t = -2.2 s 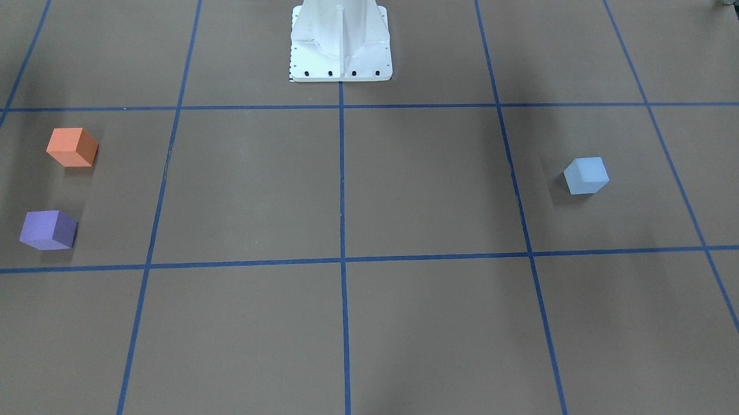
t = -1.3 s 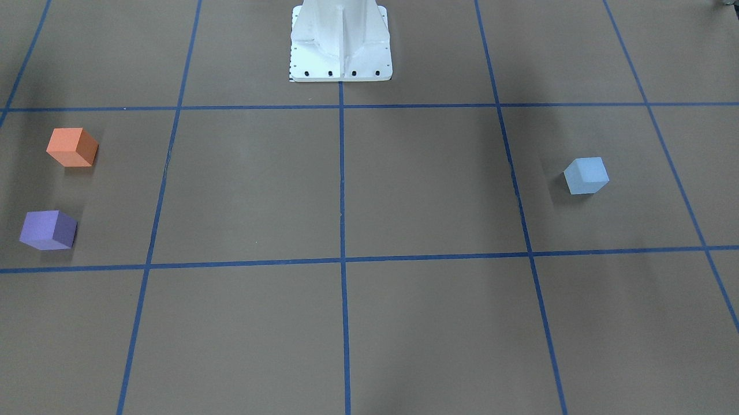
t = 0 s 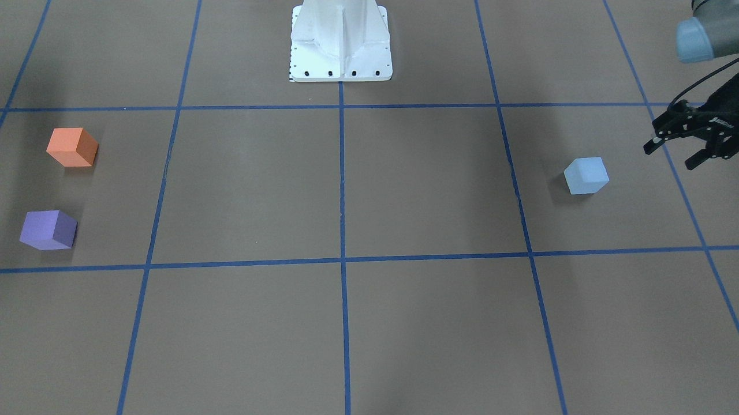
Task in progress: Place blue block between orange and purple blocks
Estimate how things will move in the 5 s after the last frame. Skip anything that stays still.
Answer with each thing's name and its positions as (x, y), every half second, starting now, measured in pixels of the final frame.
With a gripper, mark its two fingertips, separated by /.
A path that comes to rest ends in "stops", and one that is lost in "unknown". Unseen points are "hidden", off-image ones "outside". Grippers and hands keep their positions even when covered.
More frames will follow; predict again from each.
light blue block: (585, 175) (585, 175) (585, 175) (571, 176) (536, 177) (502, 179) (449, 181) (378, 184) (352, 186) stops
robot's left gripper: (686, 167)/(646, 153) (640, 179)/(600, 173) (619, 180)/(580, 178) (614, 181)/(576, 180) (600, 182)/(577, 181) (563, 181)/(539, 179) (430, 190)/(406, 189) (366, 190)/(343, 189) (370, 190)/(332, 189) (406, 196)/(360, 193) (550, 193)/(498, 184)
robot's right gripper: outside outside outside outside outside outside outside outside outside outside (91, 163)/(44, 184)

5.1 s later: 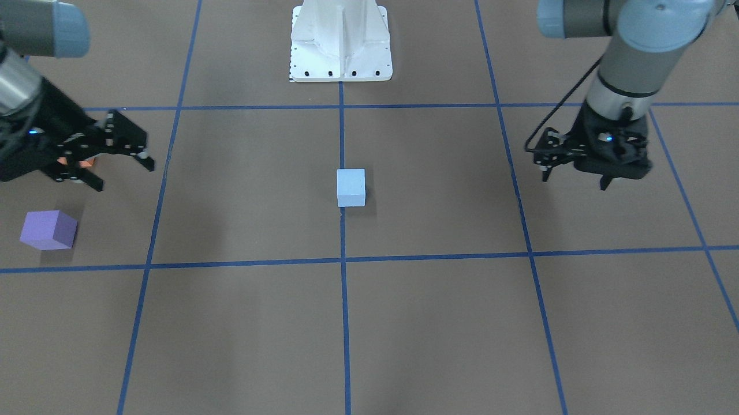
light blue block: (351, 188) (351, 188) (351, 188) (351, 188) (351, 188) (351, 188) (285, 187) (207, 186) (128, 186) (98, 186) (73, 186)
robot's left gripper: (599, 187)/(546, 179) (735, 169)/(677, 163) outside outside outside outside outside outside outside outside outside
robot's right gripper: (148, 166)/(102, 185) (287, 148)/(240, 158) (354, 152)/(309, 157) (371, 173)/(329, 175) (370, 182)/(331, 184) (366, 181)/(335, 183) (333, 184)/(307, 186) (242, 180)/(215, 183) (135, 174)/(107, 177) (75, 168)/(47, 171) (62, 174)/(36, 177)

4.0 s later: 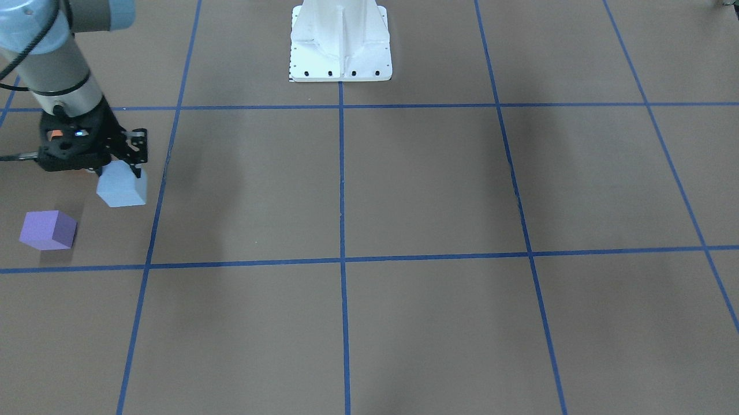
light blue block: (121, 186) (96, 186) (71, 186) (48, 187) (54, 188) stops
robot's right gripper: (127, 173)/(98, 176) (73, 168)/(45, 171) (61, 175)/(35, 177) (65, 177)/(40, 178) (76, 174)/(35, 177) (71, 170)/(27, 174) outside outside outside outside outside

